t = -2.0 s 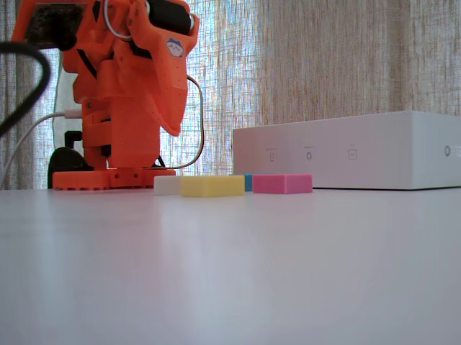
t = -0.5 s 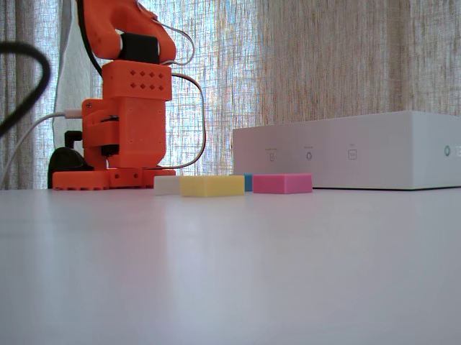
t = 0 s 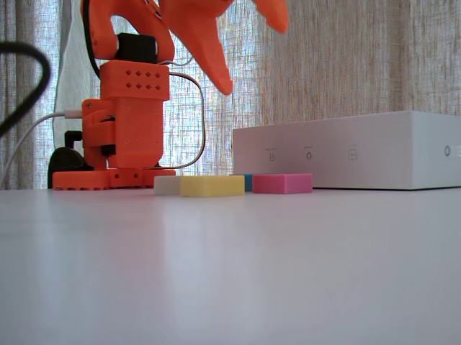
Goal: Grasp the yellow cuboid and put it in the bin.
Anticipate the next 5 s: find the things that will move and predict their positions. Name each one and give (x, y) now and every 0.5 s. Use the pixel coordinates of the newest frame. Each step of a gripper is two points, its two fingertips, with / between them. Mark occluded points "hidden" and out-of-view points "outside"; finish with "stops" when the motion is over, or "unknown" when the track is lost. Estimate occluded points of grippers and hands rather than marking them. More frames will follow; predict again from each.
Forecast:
yellow cuboid: (212, 186) (212, 186) (212, 186) (212, 186) (210, 186) (219, 167) (273, 74) (317, 0) hidden hidden hidden
orange robot gripper: (228, 93)/(282, 32) (210, 154)/(261, 116) (202, 169)/(254, 142) (194, 184)/(246, 169) (197, 185)/(232, 178) (199, 185)/(220, 186) outside outside (337, 116)/(390, 84) outside (168, 116)/(214, 47)

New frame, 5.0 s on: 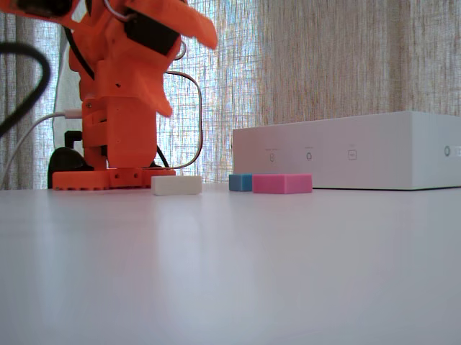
orange robot gripper: (168, 116)/(214, 47) (164, 124)/(183, 96) (162, 129)/(165, 126) stops

